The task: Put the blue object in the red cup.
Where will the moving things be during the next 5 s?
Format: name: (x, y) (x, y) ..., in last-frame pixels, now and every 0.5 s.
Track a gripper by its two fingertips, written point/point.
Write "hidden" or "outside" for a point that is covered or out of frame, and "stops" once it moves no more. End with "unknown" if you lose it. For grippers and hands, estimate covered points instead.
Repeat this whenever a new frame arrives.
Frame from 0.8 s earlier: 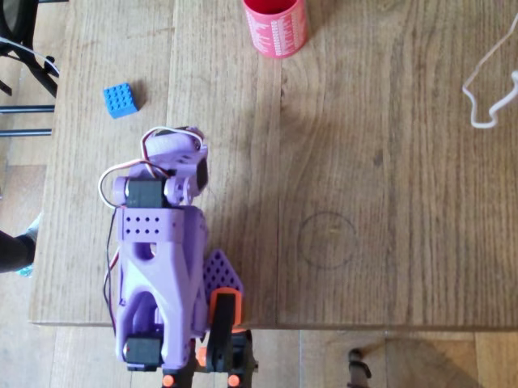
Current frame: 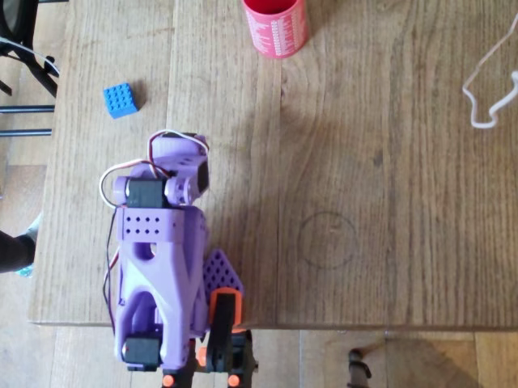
purple robot gripper: (192, 183)/(192, 177) (190, 168)/(190, 161) (166, 142)/(159, 116) (131, 116)/(118, 77) (120, 109)/(105, 70) (123, 113)/(108, 74) (124, 111)/(112, 77) (126, 109)/(115, 79) (135, 101)/(127, 75) (175, 71)/(172, 48) (215, 41)/(217, 22)

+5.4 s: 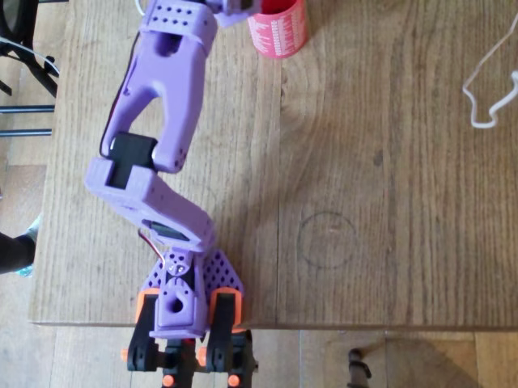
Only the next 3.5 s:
purple robot gripper: (247, 18)/(253, 0) (259, 10)/(265, 0) (259, 11)/(269, 0) outside outside (145, 40)/(143, 33) (167, 112)/(165, 106) (189, 179)/(189, 174)

